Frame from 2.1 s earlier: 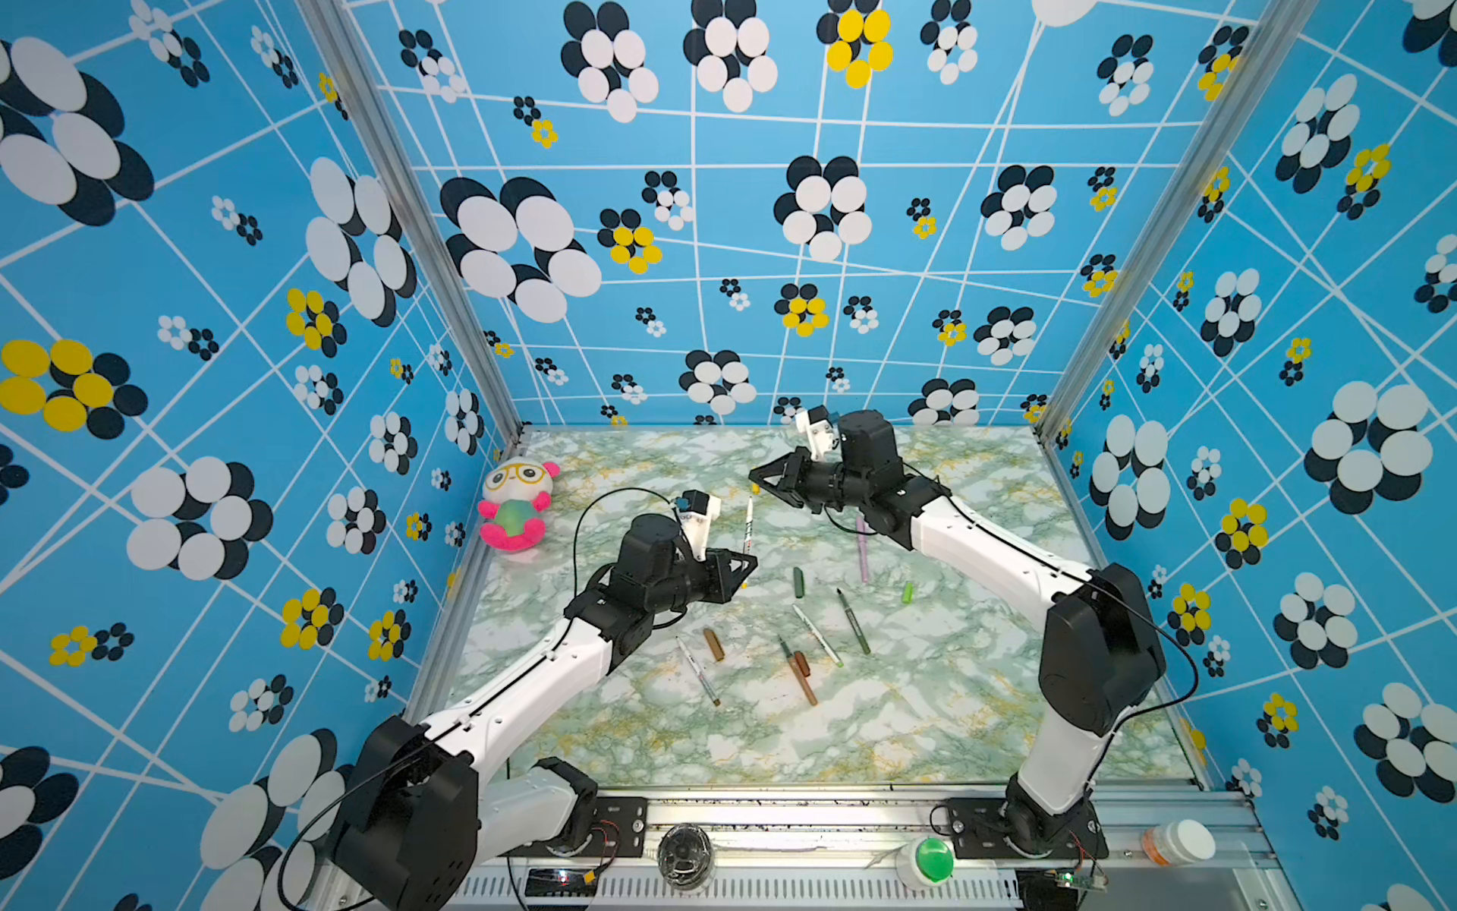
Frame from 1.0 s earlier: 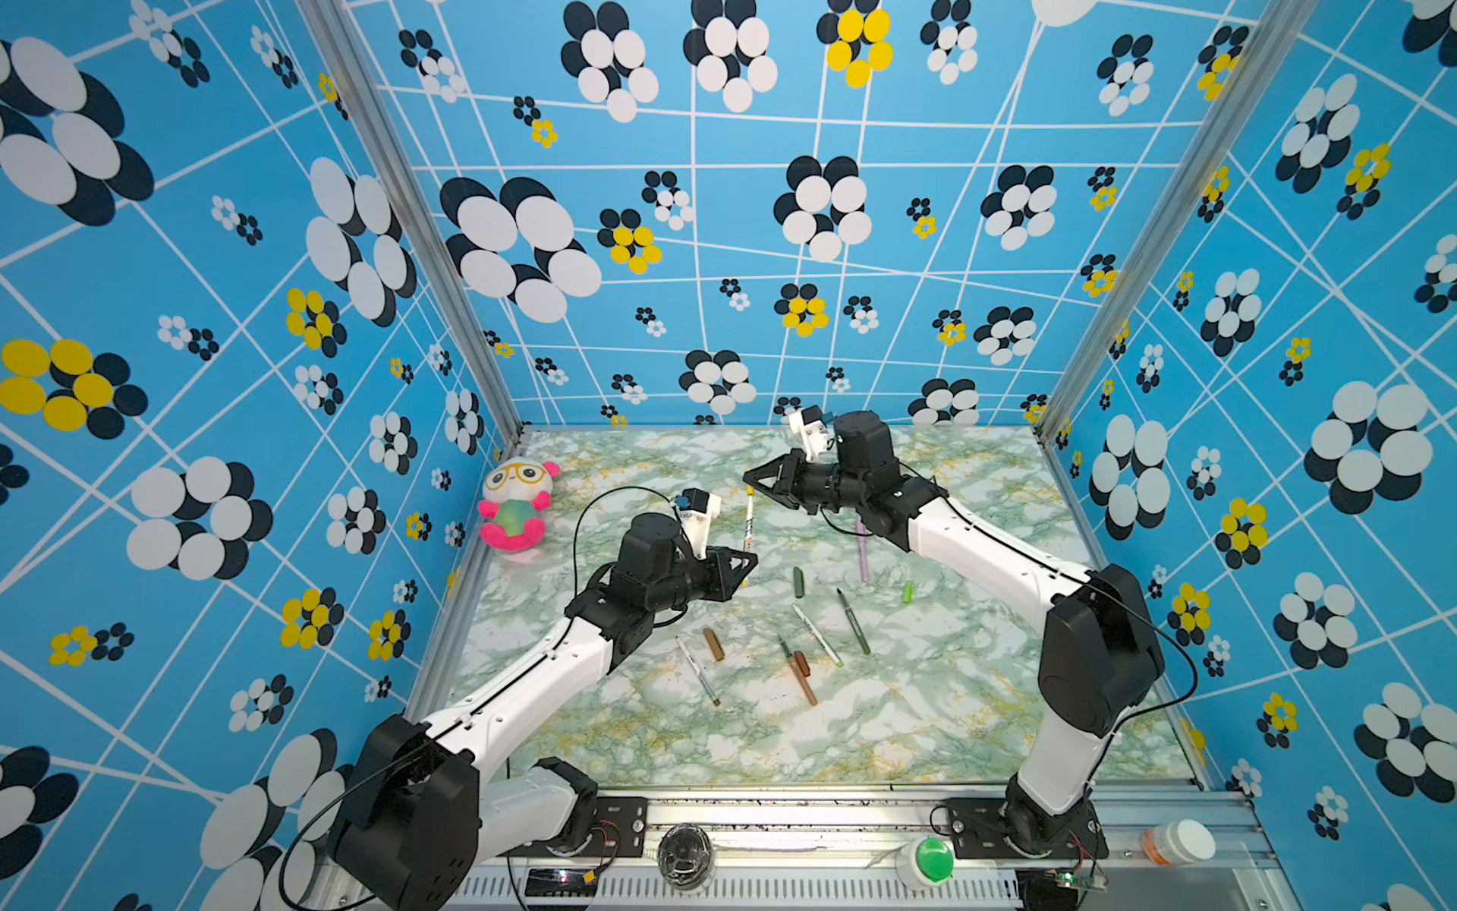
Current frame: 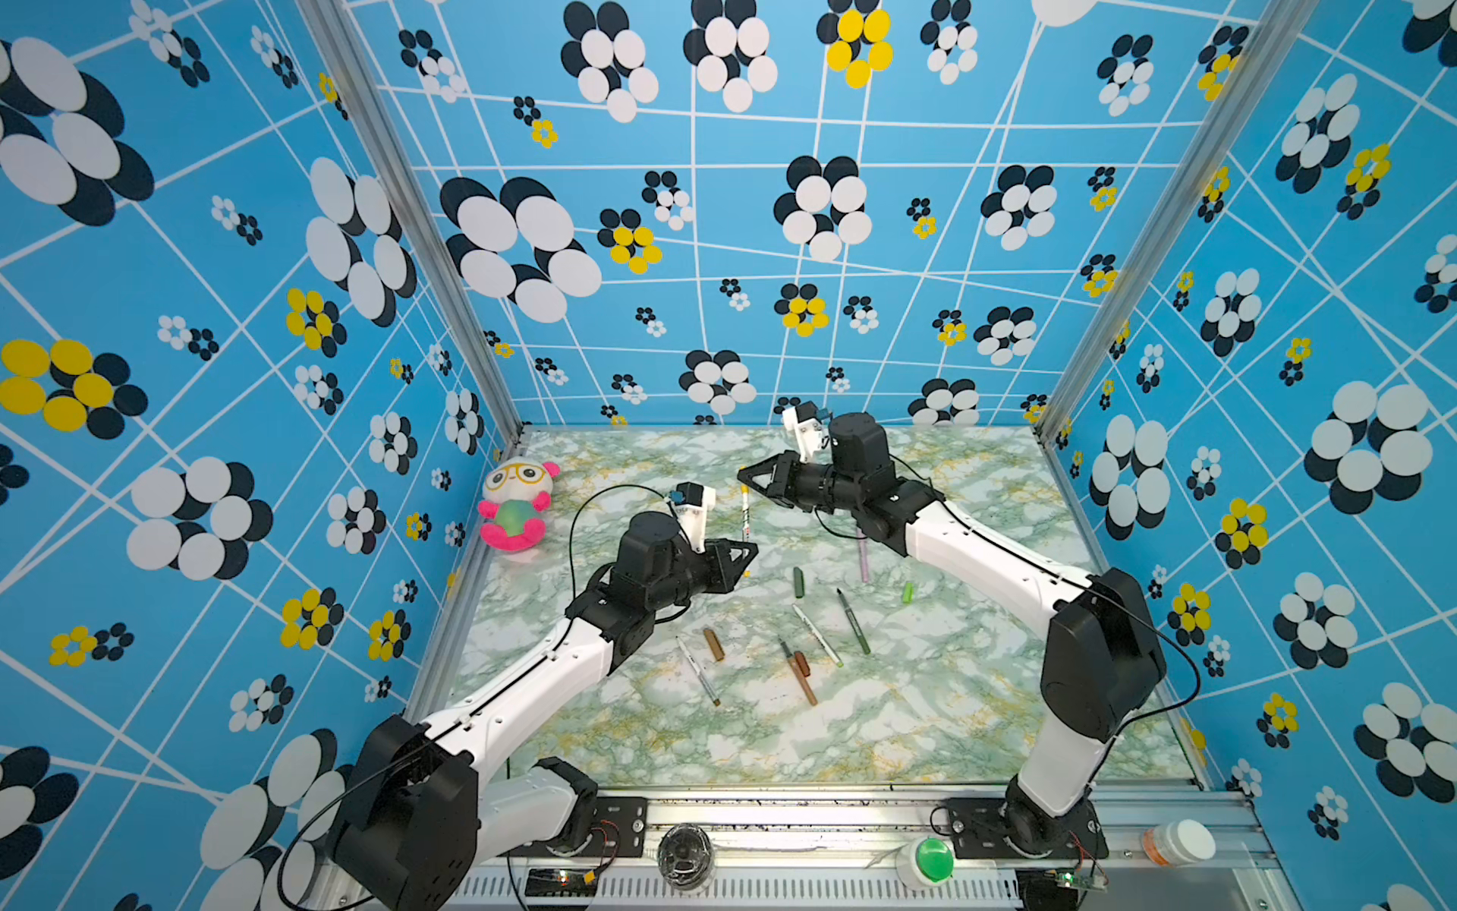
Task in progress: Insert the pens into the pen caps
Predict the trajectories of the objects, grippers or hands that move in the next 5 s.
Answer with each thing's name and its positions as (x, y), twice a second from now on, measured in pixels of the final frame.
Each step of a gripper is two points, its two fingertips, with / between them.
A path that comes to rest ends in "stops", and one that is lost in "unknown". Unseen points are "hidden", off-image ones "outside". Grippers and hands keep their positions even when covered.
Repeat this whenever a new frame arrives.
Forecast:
white pen with yellow tip: (744, 528) (744, 521) (745, 514) (746, 510) (744, 506) (739, 503) (739, 509) (743, 513) (744, 512) (750, 511) (785, 526)
robot's right gripper: (739, 475)/(742, 477) (739, 468)/(742, 469) (738, 471)/(741, 471) (742, 469)/(745, 470) (741, 474)/(744, 475) (738, 477)/(741, 478) (737, 485)/(747, 488) (744, 496)/(758, 497) (738, 497)/(746, 497) (739, 497)/(743, 497) (788, 495)/(792, 495)

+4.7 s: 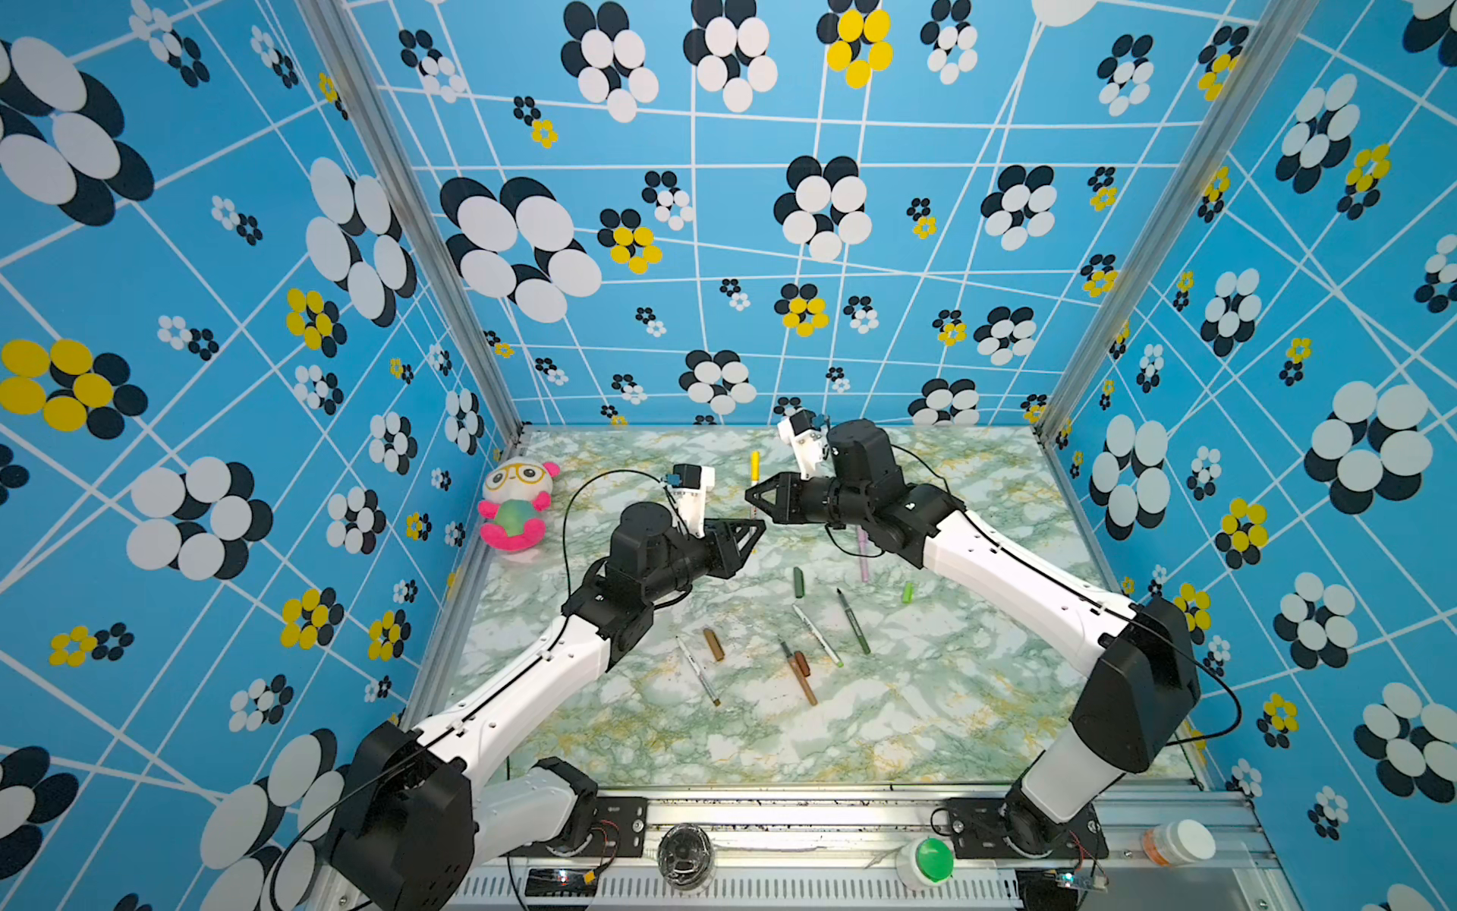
white pen with yellow tip: (754, 510) (807, 537) (828, 562) (835, 566) (841, 565) (845, 565) (845, 565) (845, 565) (845, 565) (845, 565) hidden
robot's left gripper: (750, 524)/(765, 525) (727, 536)/(756, 539) (727, 538)/(756, 542) (727, 541)/(757, 544) (727, 542)/(757, 545) (727, 542)/(757, 545) (726, 542)/(757, 545) (719, 539)/(762, 541) (696, 550)/(739, 547) (709, 563)/(748, 555) (719, 570)/(758, 560)
robot's right gripper: (748, 495)/(751, 495) (809, 514)/(813, 515) (822, 543)/(826, 543) (834, 549)/(838, 549) (836, 549)/(840, 549) (838, 549)/(843, 549) (836, 548)/(846, 548) (827, 524)/(845, 524) (844, 608)/(866, 603) (845, 621)/(864, 617) (839, 617)/(848, 615)

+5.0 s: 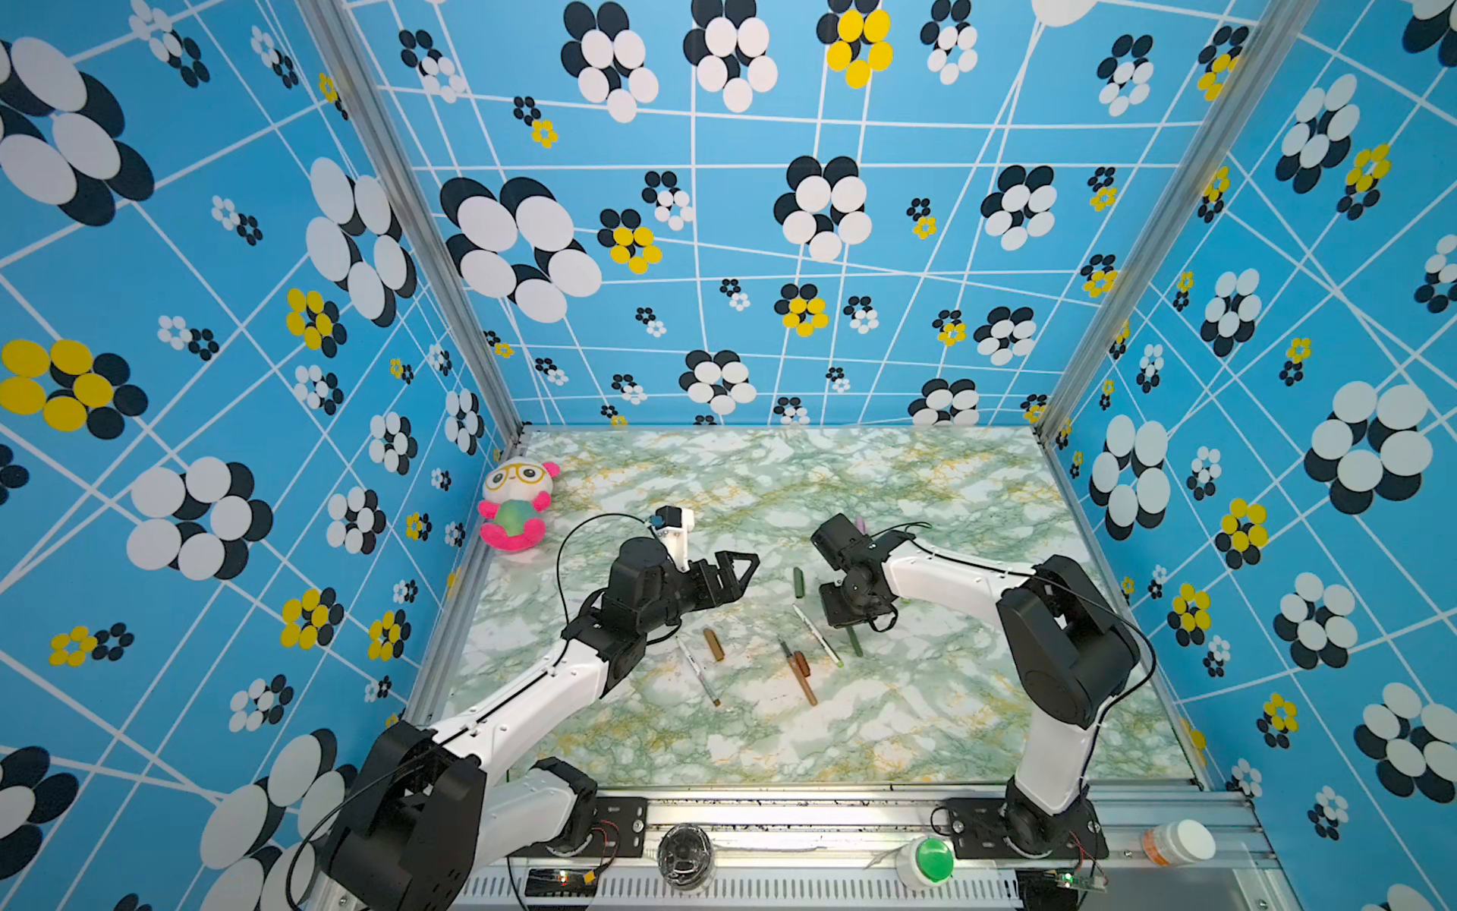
dark green pen: (847, 622) (845, 613) (815, 530) (796, 522) (779, 529) (746, 530) (714, 532) (686, 542) (675, 550) stops
robot's left gripper: (719, 569)/(758, 560) (725, 558)/(764, 552) (744, 547)/(779, 555) (773, 546)/(802, 554) (792, 543)/(803, 545) (793, 543)/(797, 543) (735, 540)/(741, 539) (691, 560)/(697, 559) stops
robot's right gripper: (839, 617)/(847, 615) (837, 606)/(842, 605) (810, 511)/(814, 512) (785, 510)/(788, 511) (784, 518)/(787, 519) (785, 516)/(788, 517) (800, 536)/(819, 538) (773, 577)/(792, 572) (786, 591)/(802, 585) (791, 589)/(802, 585) (797, 580)/(805, 578)

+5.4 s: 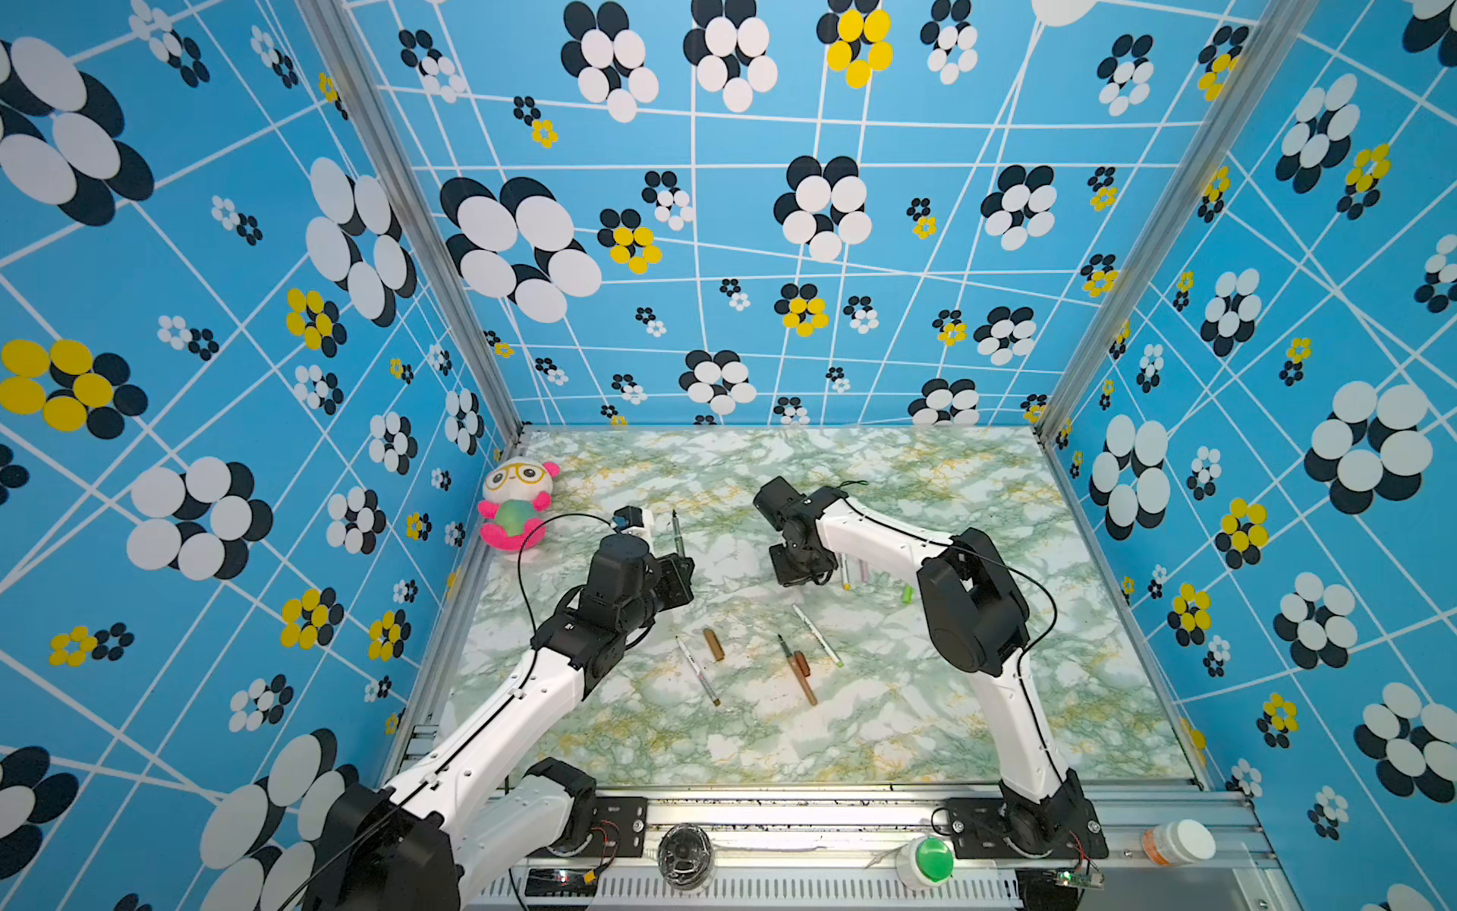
dark green pen: (681, 551) (708, 551) (760, 560) (774, 562) (772, 558) (772, 556) (770, 554) (767, 548) (764, 539) stops
dark green pen cap: hidden hidden (804, 494) (796, 489) (783, 496) (781, 502) (779, 505) (775, 505) (770, 504) (766, 499) (761, 495)
robot's left gripper: (686, 565)/(692, 563) (713, 565)/(719, 564) (775, 581)/(780, 582) (777, 580)/(782, 581) (773, 577)/(779, 578) (773, 576)/(779, 577) (773, 574)/(778, 575) (772, 570)/(777, 571) (771, 561)/(776, 561) (766, 549)/(771, 549) (759, 545)/(765, 546)
robot's right gripper: (797, 577)/(802, 575) (798, 551)/(804, 551) (805, 494)/(809, 498) (791, 486)/(795, 489) (778, 496)/(781, 499) (776, 501)/(779, 504) (777, 504)/(781, 507) (771, 509)/(774, 511) (766, 510)/(769, 512) (757, 509)/(761, 510) (750, 497)/(774, 499)

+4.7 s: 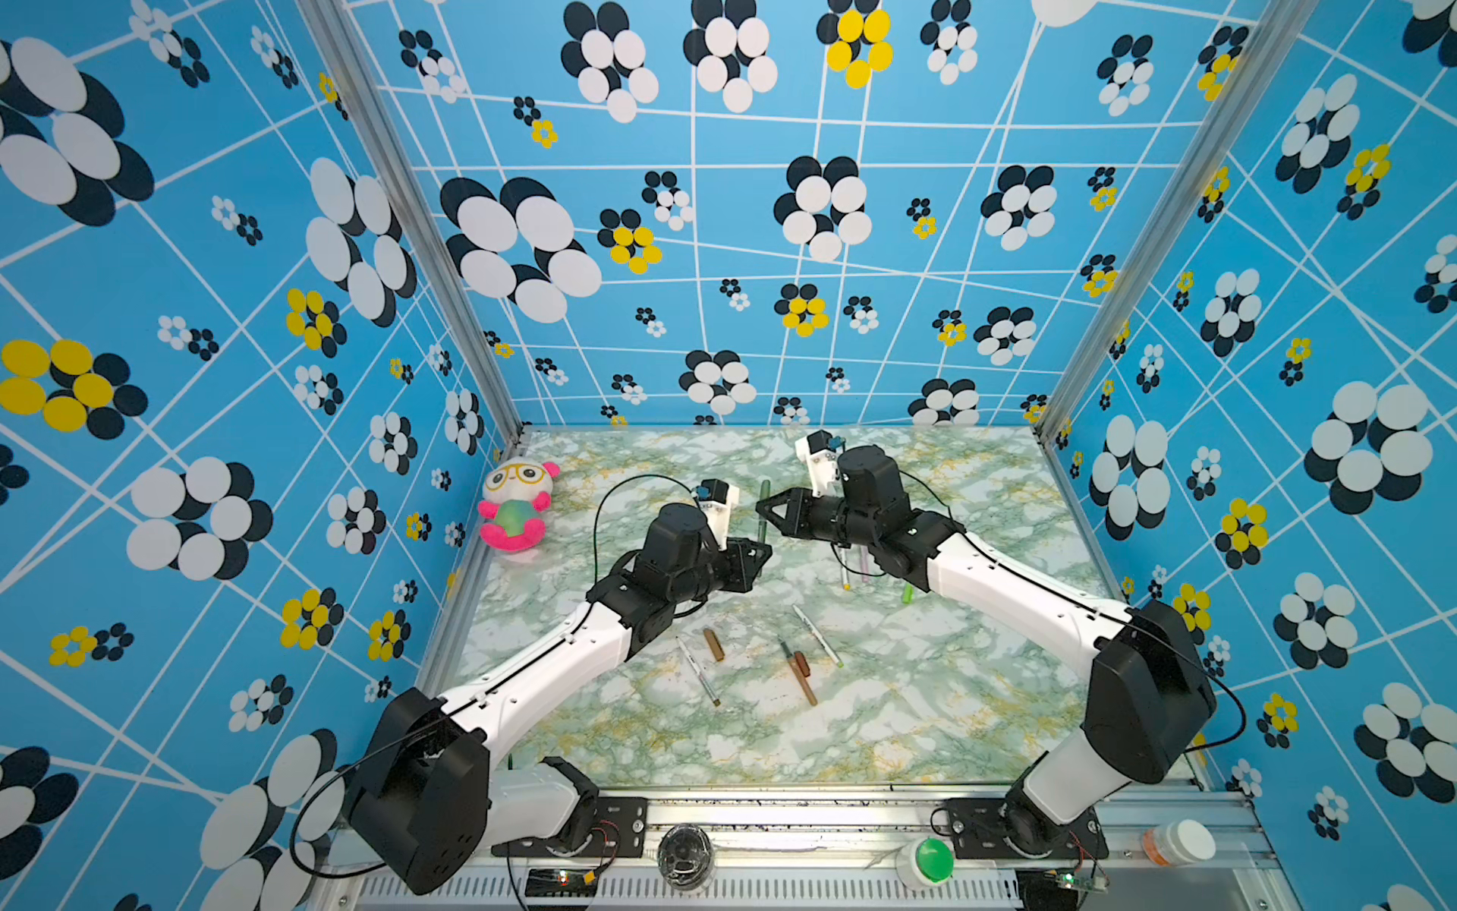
robot's right gripper: (757, 508)/(761, 509) (753, 484)/(778, 485) (750, 488)/(774, 489) (750, 497)/(758, 497) (750, 493)/(754, 494) (754, 499)/(758, 499) (761, 489)/(765, 490) (765, 476)/(769, 477) (764, 487)/(779, 489) (759, 506)/(777, 506) (753, 522)/(768, 522)

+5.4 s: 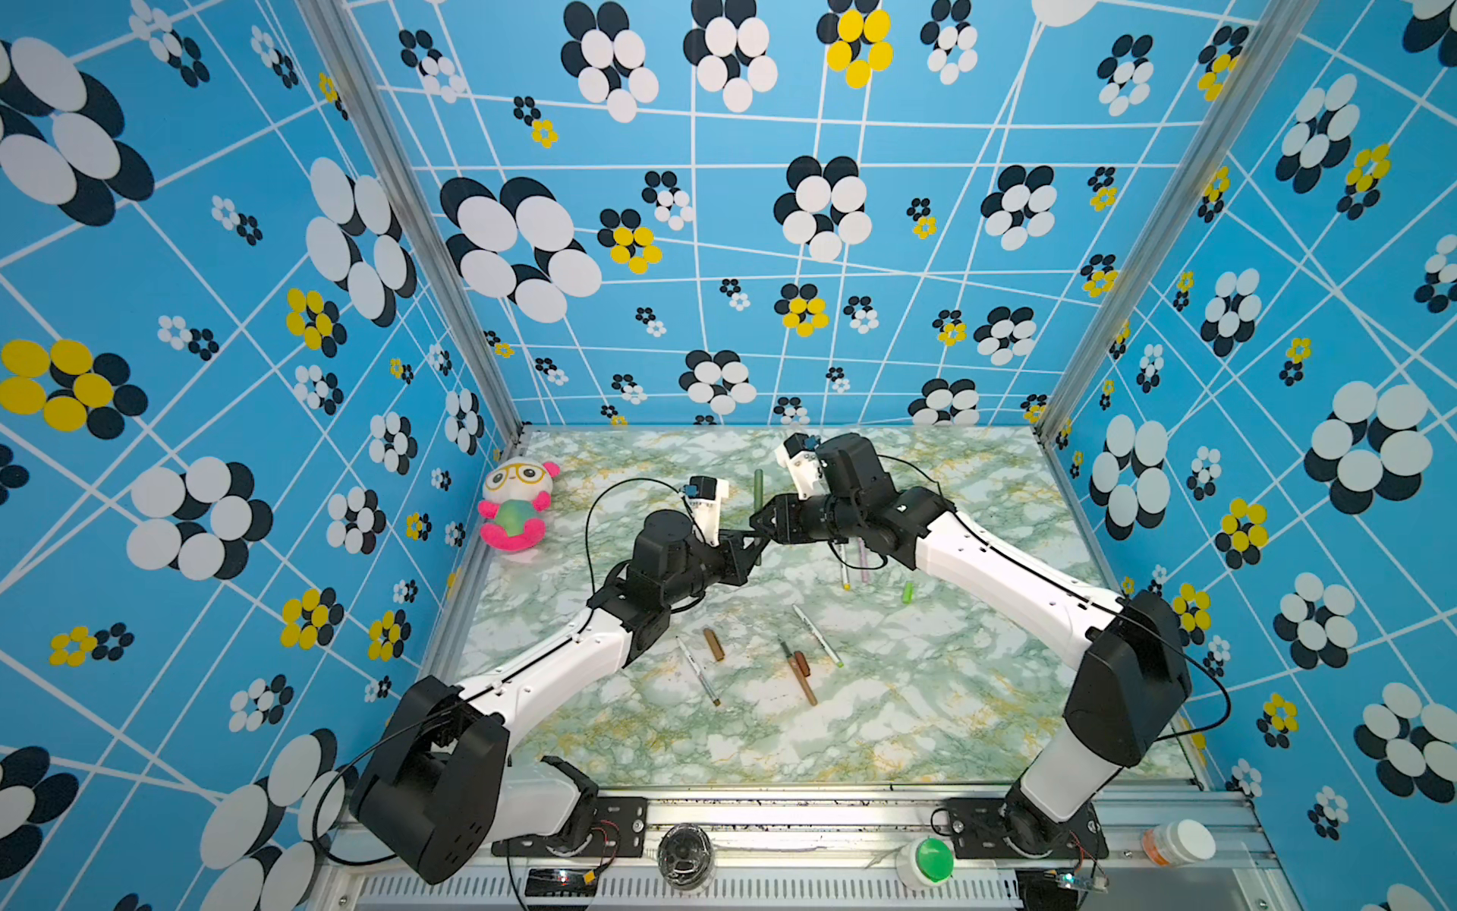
dark green pen: (756, 526) (763, 522) (775, 524) (805, 549) (817, 565) (821, 565) (821, 565) (820, 565) (820, 565) (820, 565) hidden
dark green pen cap: (758, 485) (766, 481) (777, 484) (801, 511) hidden hidden hidden hidden (815, 535) hidden hidden
robot's left gripper: (764, 536)/(769, 537) (764, 537)/(769, 537) (744, 548)/(769, 551) (718, 550)/(762, 557) (711, 545)/(758, 553) (711, 545)/(758, 553) (711, 545)/(758, 553) (710, 548)/(758, 555) (688, 537)/(735, 538) stops
robot's right gripper: (751, 522)/(762, 522) (751, 521)/(755, 521) (770, 509)/(775, 510) (805, 544)/(810, 544) (812, 558)/(817, 558) (816, 558)/(821, 557) (813, 557)/(821, 557) (807, 556)/(823, 556) (808, 539)/(827, 538) (795, 618)/(815, 610) (802, 627)/(817, 621)

